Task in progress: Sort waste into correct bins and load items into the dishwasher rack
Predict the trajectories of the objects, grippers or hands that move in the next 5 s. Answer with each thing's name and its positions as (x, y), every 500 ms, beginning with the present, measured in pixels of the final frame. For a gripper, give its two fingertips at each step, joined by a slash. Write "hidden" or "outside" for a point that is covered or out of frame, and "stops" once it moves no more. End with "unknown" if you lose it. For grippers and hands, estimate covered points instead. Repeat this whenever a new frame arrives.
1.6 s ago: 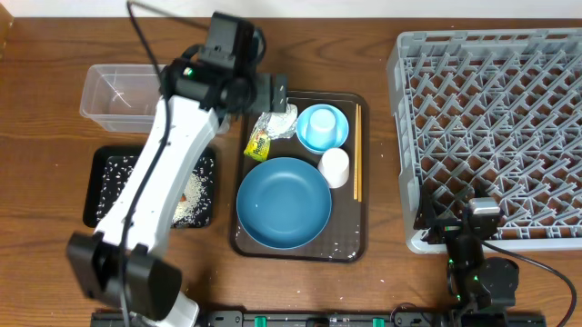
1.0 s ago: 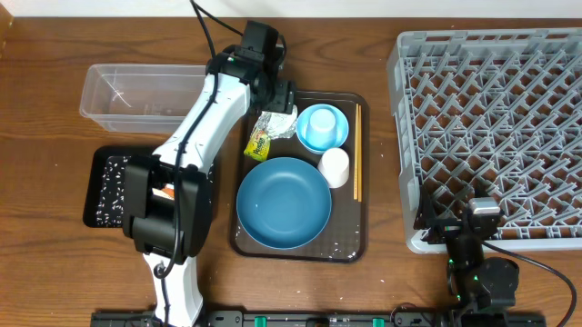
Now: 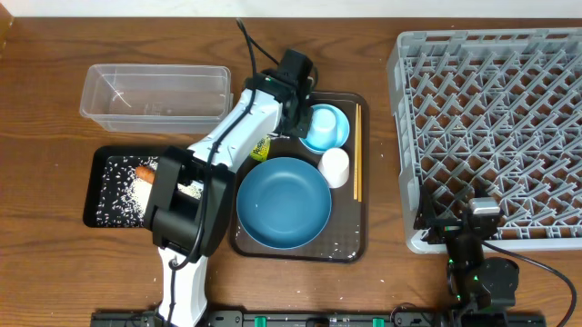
robot's left gripper: (293, 127)/(294, 127) (299, 125)/(300, 125) (301, 123)/(303, 123) (272, 109)/(287, 110) (275, 123)/(289, 124) (284, 124)/(284, 124) (289, 110)/(291, 110) (252, 118)/(278, 120) (255, 138)/(278, 139) (262, 143)/(276, 143) (268, 142)/(269, 142)

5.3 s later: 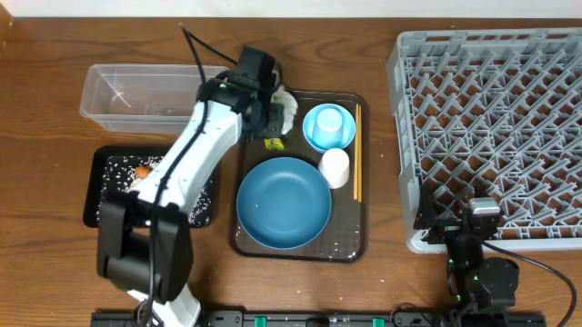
yellow foil wrapper: (272, 126) (272, 126) (272, 78) (244, 87) (216, 96) (187, 104) stops
crumpled white napkin: (287, 112) (295, 121) stops
crumpled white napkin: (277, 103) (274, 110) (271, 114) stops
robot's left gripper: (267, 126)/(268, 126) (266, 126)/(267, 126) (250, 91)/(251, 91) (181, 72)/(182, 71) (171, 87)/(172, 86) (169, 101)/(176, 85) (229, 76)/(252, 66) (274, 109)/(297, 109) (274, 118)/(296, 119) (287, 126)/(304, 128) (287, 126)/(302, 128)

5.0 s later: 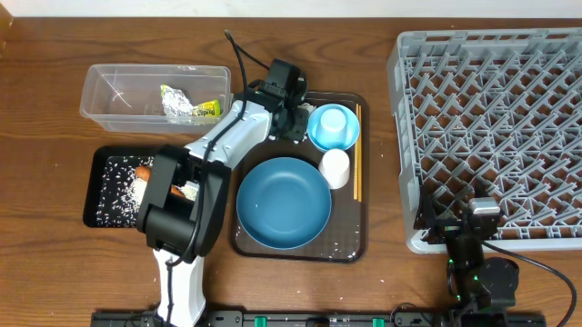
crumpled white napkin: (299, 121) (301, 117) (286, 62) hidden hidden (152, 115) (152, 115) (152, 115) hidden hidden hidden
crumpled white napkin: (271, 114) hidden (271, 114) (271, 114) (271, 114) (271, 114) hidden (261, 58) hidden hidden (185, 105)
robot's left gripper: (287, 126)/(302, 128) (294, 132)/(295, 132) (271, 85)/(272, 85) (176, 89)/(187, 79) (198, 99)/(219, 84) (261, 114)/(285, 110) (261, 125)/(276, 125) (264, 96)/(265, 96) (179, 86)/(179, 86) (177, 107)/(186, 86) (107, 118)/(116, 87)

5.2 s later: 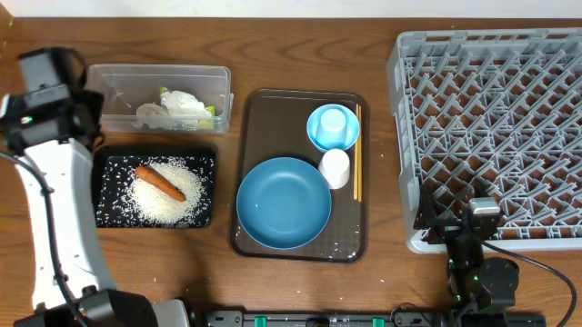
pale pink cup: (334, 168) (334, 168) (334, 168) (334, 168) (334, 168) (334, 168) (334, 168) (334, 168) (334, 168) (341, 163) (365, 131)
robot's left gripper: (74, 153)/(80, 109) (70, 172)/(74, 123) stops
robot's right gripper: (423, 186)/(472, 183) (423, 186)/(472, 183) (409, 190)/(435, 180) (421, 182)/(445, 165) (369, 125)/(413, 118) (313, 142)/(359, 134) (303, 162)/(346, 156) (316, 161)/(357, 159) (317, 165)/(355, 163) (325, 166)/(349, 165) (365, 122)/(393, 126)

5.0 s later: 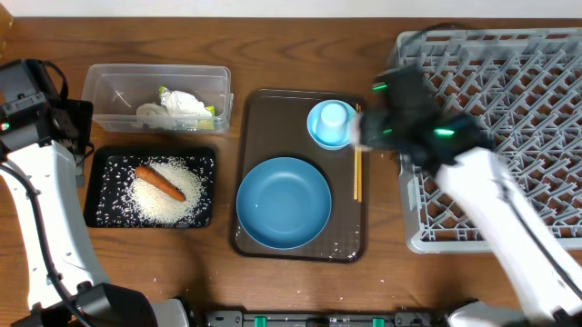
pale pink cup: (365, 131) (479, 137) (569, 145) (562, 155) (557, 163) stops
robot's right gripper: (365, 122)/(393, 126) (537, 100)/(561, 120) (580, 129)/outside (575, 128)/outside (536, 83)/(564, 113) (351, 84)/(391, 86) (311, 110)/(353, 106) (309, 124)/(347, 119) (317, 123)/(346, 119) (327, 73)/(362, 71) (313, 120)/(350, 116)

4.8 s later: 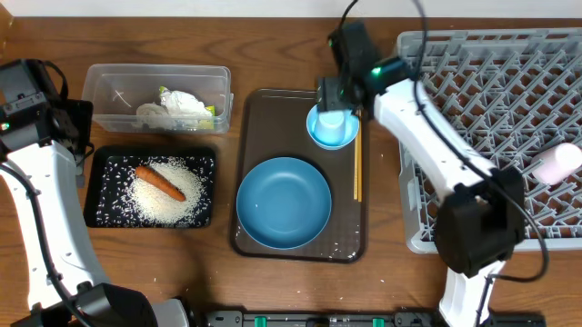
light blue cup: (331, 122) hidden hidden hidden (486, 67) hidden hidden hidden hidden hidden hidden
robot's right gripper: (321, 100)/(358, 97) (311, 126)/(347, 122) (318, 127)/(341, 124) (340, 79)/(367, 78) (524, 58)/(552, 72) outside outside outside (572, 72)/outside (370, 58)/(402, 57) (290, 112)/(316, 104)

